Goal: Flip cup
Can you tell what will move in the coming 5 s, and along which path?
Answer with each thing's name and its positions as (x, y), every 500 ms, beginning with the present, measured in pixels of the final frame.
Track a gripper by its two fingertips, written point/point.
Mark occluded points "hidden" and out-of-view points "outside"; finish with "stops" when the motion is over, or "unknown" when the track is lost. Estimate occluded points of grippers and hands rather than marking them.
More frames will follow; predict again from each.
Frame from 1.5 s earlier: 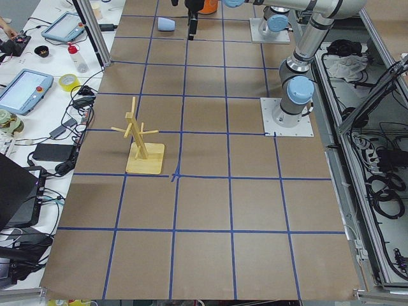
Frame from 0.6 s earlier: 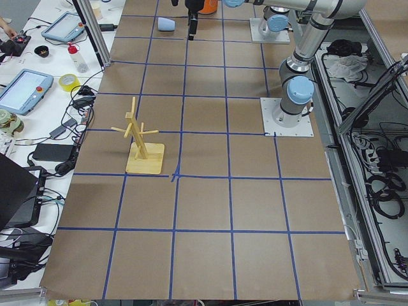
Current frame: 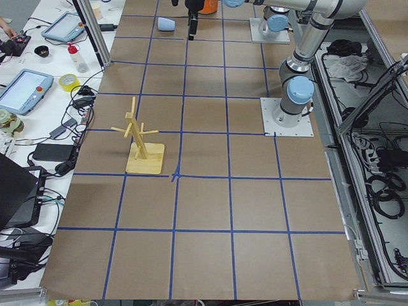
light blue cup: (166, 24) (166, 24) (166, 24) (166, 24) (166, 23) (165, 22) (163, 23) (158, 34) (158, 49) (162, 62) (168, 68)
robot's right gripper: outside outside (178, 11)/(180, 2) (172, 22)/(174, 13) (166, 29)/(169, 21) (164, 30)/(166, 23) (160, 25)/(162, 19) (160, 36)/(155, 29) (165, 57)/(154, 51) (171, 70)/(159, 66) (176, 75)/(163, 72)

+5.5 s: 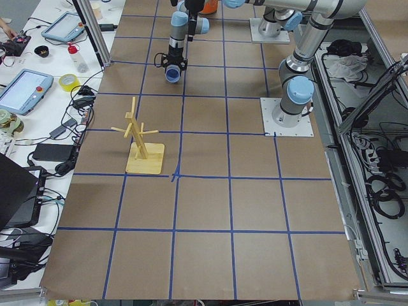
robot's left gripper: (190, 42)/(190, 29) (190, 43)/(190, 30) (187, 45)/(188, 31) (181, 55)/(182, 38) (171, 69)/(172, 52) (167, 79)/(168, 63) (171, 82)/(170, 66) (173, 81)/(172, 65) (174, 79)/(172, 65) (174, 71)/(173, 67) (172, 66)/(172, 65)
robot's right gripper: (180, 76)/(166, 74) (181, 72)/(166, 69) (180, 59)/(168, 52) (177, 26)/(173, 17) (183, 5)/outside outside outside outside (195, 1)/outside stops

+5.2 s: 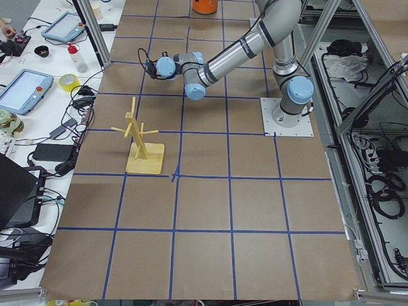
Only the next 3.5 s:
light blue cup: (170, 71) (167, 83) (164, 94) (168, 97) (172, 100) (174, 103) stops
robot's left gripper: (168, 66)/(168, 65) (163, 80)/(162, 79) (167, 91)/(167, 91) (174, 95)/(174, 95) (175, 99)/(176, 94) (171, 91)/(173, 81) (182, 63)/(184, 52) (190, 46)/(193, 35)
robot's right gripper: (197, 2)/outside (195, 0)/outside outside outside outside outside outside outside

